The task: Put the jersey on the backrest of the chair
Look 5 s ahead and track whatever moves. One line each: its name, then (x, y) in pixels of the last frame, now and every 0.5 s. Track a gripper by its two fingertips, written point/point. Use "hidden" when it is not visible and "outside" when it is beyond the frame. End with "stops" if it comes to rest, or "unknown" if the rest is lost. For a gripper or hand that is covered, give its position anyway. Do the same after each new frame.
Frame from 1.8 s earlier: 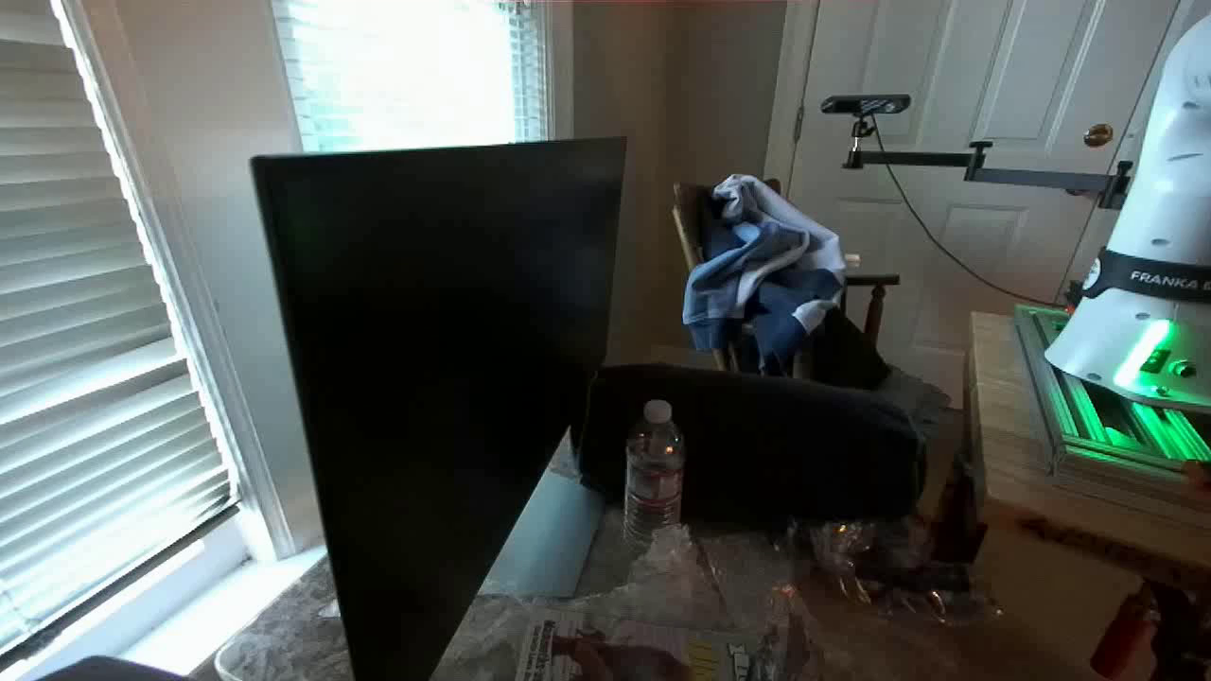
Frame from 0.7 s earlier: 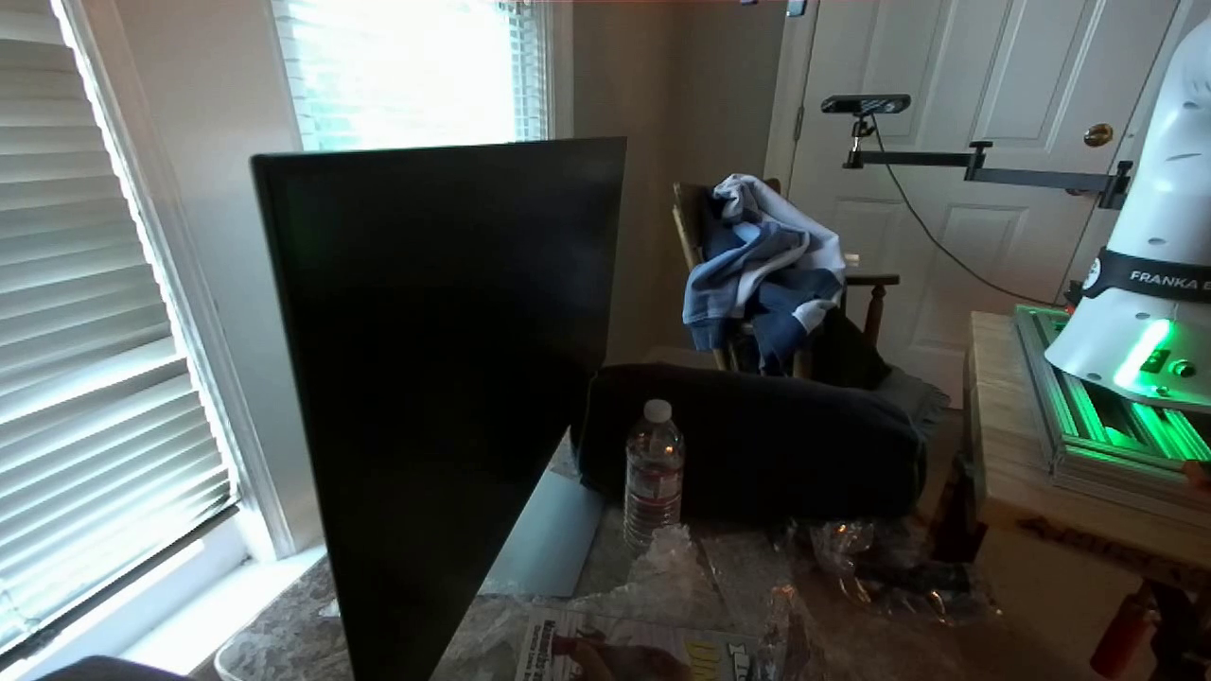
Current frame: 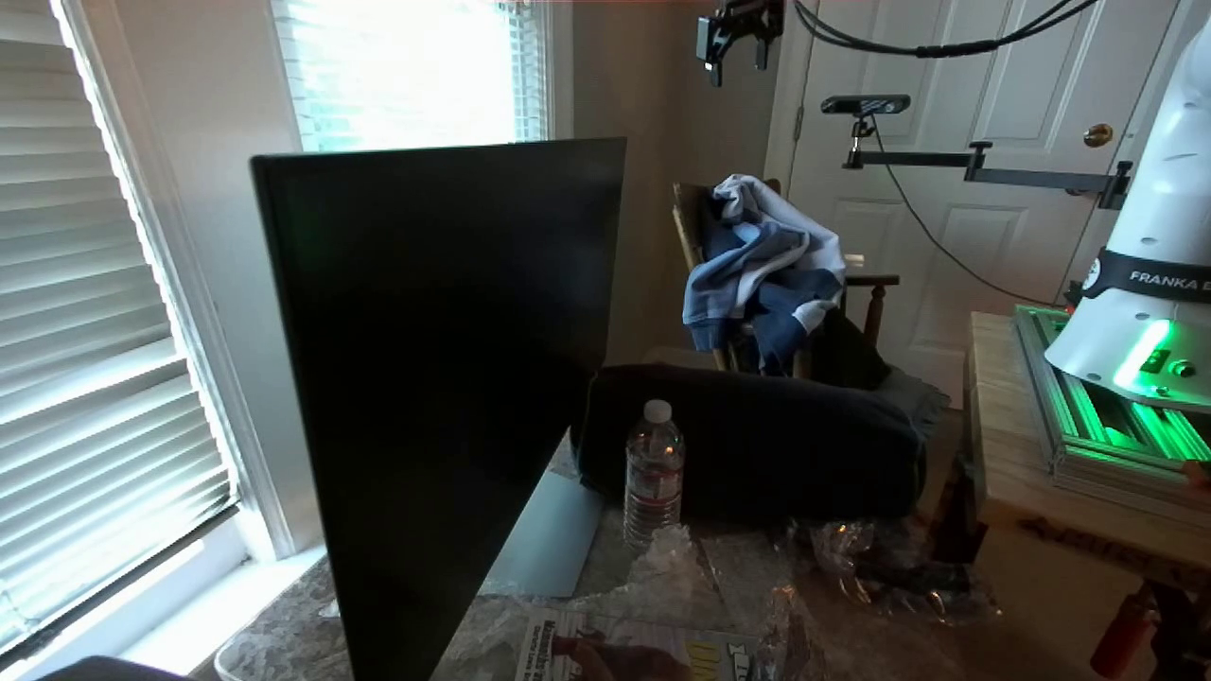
blue and white jersey: (763, 270) (763, 270) (763, 270) (763, 270) (763, 270) (763, 270) (763, 270) (762, 270) (761, 267) (761, 264) (762, 246)
gripper: (759, 67)/(718, 84) (765, 106)/(729, 129) (750, 131)/(718, 155) (750, 131)/(718, 155) (740, 143)/(710, 165) (742, 162)/(715, 185) (741, 173)/(716, 196) (735, 183)/(719, 199) (721, 179)/(718, 182) (731, 157)/(729, 159) (766, 95)/(764, 96)

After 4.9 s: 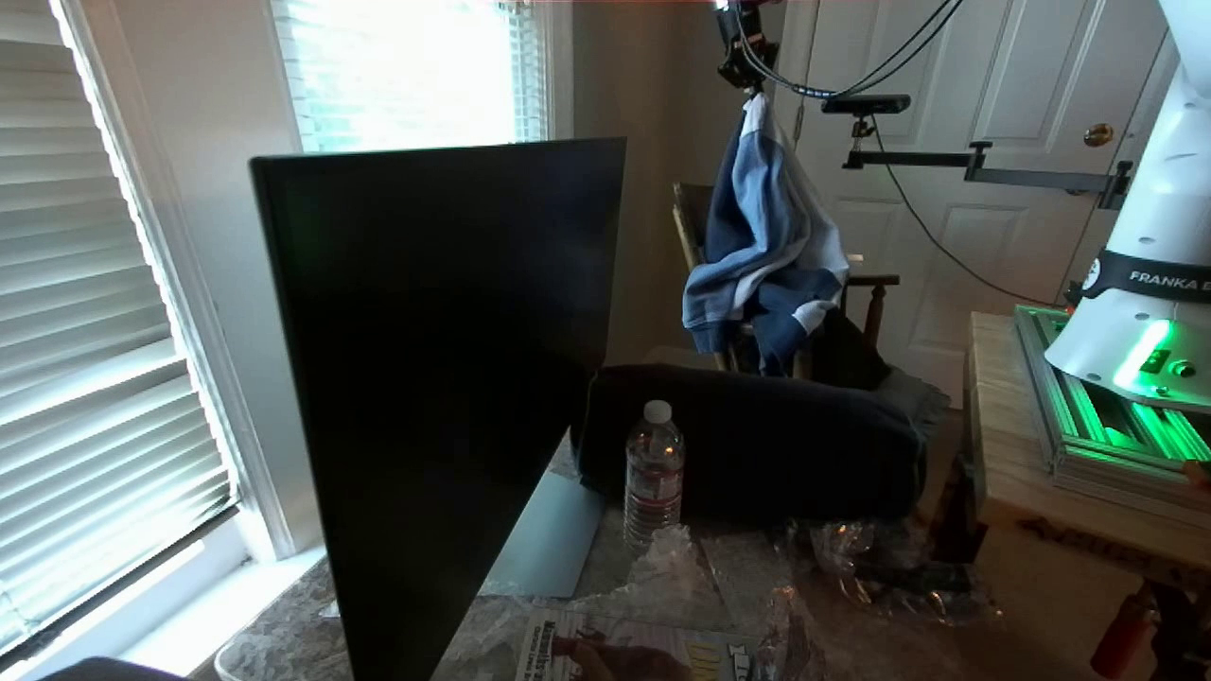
blue and white jersey: (763, 248) (761, 231) (758, 219) (751, 222) (747, 235) (745, 243) (745, 249) stops
gripper: (762, 103)/(760, 105) (778, 56)/(775, 56) (767, 43)/(764, 43) (729, 43)/(726, 43) (697, 77)/(694, 77) (686, 108)/(684, 108) (673, 128)/(671, 128) (662, 152)/(660, 152) (659, 176)/(656, 176) (660, 189)/(656, 190) (672, 171)/(649, 175)

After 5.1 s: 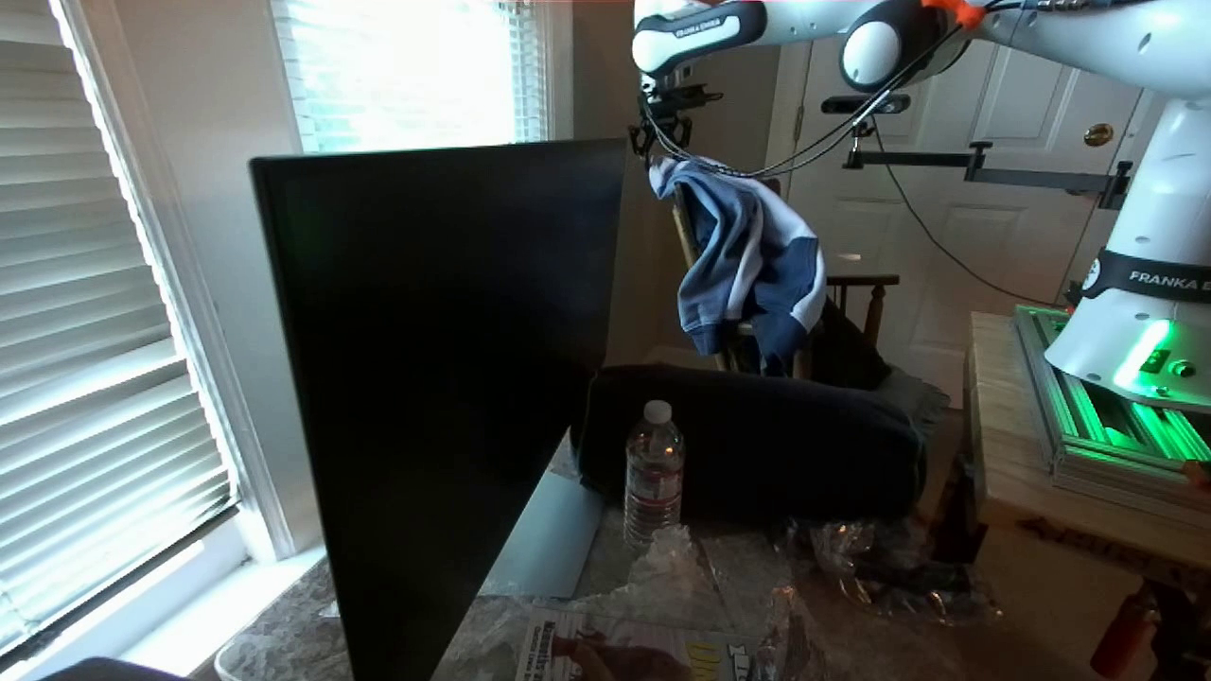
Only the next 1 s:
gripper: (677, 164)/(651, 168) (711, 104)/(672, 114) (734, 85)/(694, 99)

